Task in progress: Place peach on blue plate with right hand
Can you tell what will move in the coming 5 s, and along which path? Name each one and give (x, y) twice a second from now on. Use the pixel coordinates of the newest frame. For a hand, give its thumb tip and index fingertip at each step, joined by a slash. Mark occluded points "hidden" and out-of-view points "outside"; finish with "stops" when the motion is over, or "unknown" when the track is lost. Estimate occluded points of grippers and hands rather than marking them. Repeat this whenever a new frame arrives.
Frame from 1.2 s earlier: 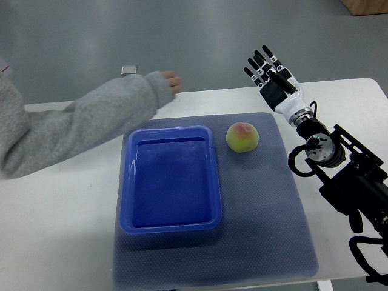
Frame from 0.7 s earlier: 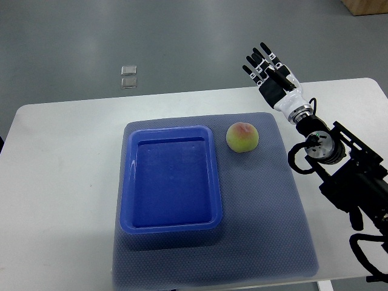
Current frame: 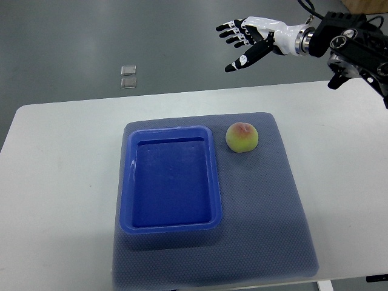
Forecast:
yellow-red peach: (242, 137) (242, 137) (242, 137) (242, 138) (240, 119) (224, 69) (178, 101) (165, 138) (167, 166) (163, 180) (164, 181)
black and white robot hand (right): (226, 70)/(217, 28) (240, 108)/(220, 75) (248, 140)/(221, 113) (246, 152)/(222, 129) (243, 135)/(223, 115) (231, 88)/(204, 66) (185, 119)/(160, 97) (170, 154)/(149, 133) (173, 181)/(151, 162) (164, 169)/(132, 137) (148, 93)/(126, 46)

